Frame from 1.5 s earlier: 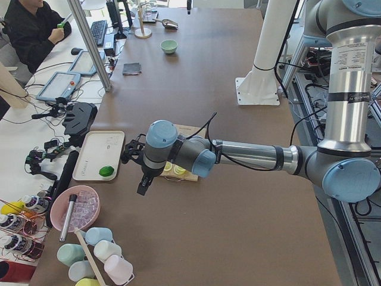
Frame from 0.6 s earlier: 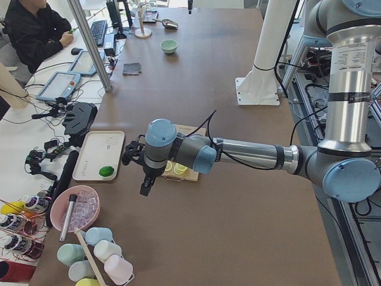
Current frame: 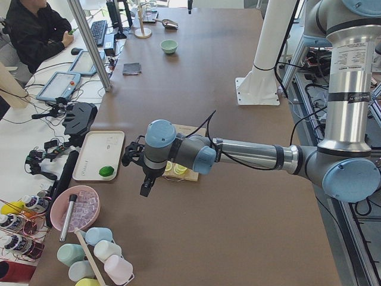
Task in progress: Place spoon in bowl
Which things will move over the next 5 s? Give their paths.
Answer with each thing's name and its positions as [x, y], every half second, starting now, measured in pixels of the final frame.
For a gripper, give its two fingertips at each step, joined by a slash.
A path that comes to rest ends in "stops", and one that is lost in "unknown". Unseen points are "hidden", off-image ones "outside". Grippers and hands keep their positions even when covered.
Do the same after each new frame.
robot's left gripper: [146, 193]/[155, 174] [145, 192]/[155, 173] [145, 190]/[155, 171] [146, 191]/[155, 172] [145, 189]/[154, 170] [139, 183]/[149, 165] [133, 187]/[143, 168] [131, 186]/[139, 167] [131, 182]/[139, 163] stops
robot's right gripper: [190, 14]/[191, 9] [190, 14]/[191, 9] [190, 14]/[191, 9] [190, 14]/[191, 9] [190, 13]/[191, 8] [187, 12]/[188, 7] [185, 13]/[186, 9] [178, 17]/[178, 13] [170, 31]/[171, 27] [168, 45]/[170, 40] [170, 48]/[171, 43]

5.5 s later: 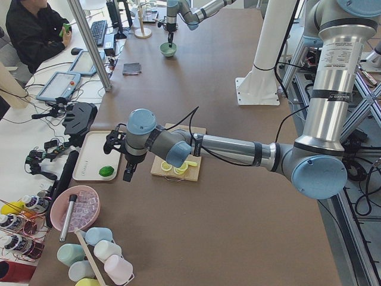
light green bowl: [168, 49] [165, 61] [167, 71] [172, 80] [176, 89] stops
white spoon: hidden hidden hidden hidden [194, 138] [194, 138] [194, 138] [194, 138] [194, 138] [193, 134] [186, 115]
robot's left gripper: [128, 178]/[135, 160] [128, 179]/[135, 160] [128, 176]/[136, 158] [130, 167]/[137, 150] [151, 141]/[157, 126] [173, 133]/[179, 120] [185, 139]/[190, 127] [189, 141]/[195, 130] [191, 141]/[194, 134] [191, 141]/[194, 136] [191, 125]/[192, 122]
robot's right gripper: [170, 47]/[170, 47] [166, 56]/[166, 56] [170, 78]/[170, 78] [177, 85]/[177, 85] [171, 80]/[173, 77] [166, 56]/[166, 51] [167, 43]/[166, 38] [167, 37]/[166, 33] [167, 35]/[166, 30] [167, 34]/[166, 29] [168, 28]/[168, 23]

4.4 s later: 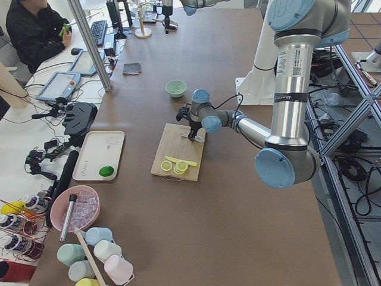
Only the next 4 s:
white spoon: [194, 138] [187, 118] [181, 98] [175, 86] [171, 81] hidden hidden hidden [172, 88]
robot's left gripper: [191, 141]/[194, 136] [192, 129]/[194, 126] [181, 103]/[182, 100] [174, 87]/[175, 83] [170, 81]/[171, 78] [168, 88]/[170, 78] [153, 106]/[160, 96] [136, 144]/[146, 129] [139, 181]/[149, 163]
robot's right gripper: [167, 34]/[166, 29] [168, 29]/[167, 24] [174, 17]/[172, 11] [179, 11]/[177, 4] [180, 11]/[178, 4] [179, 10]/[178, 3] [180, 7]/[179, 1] [184, 7]/[183, 1] [188, 5]/outside

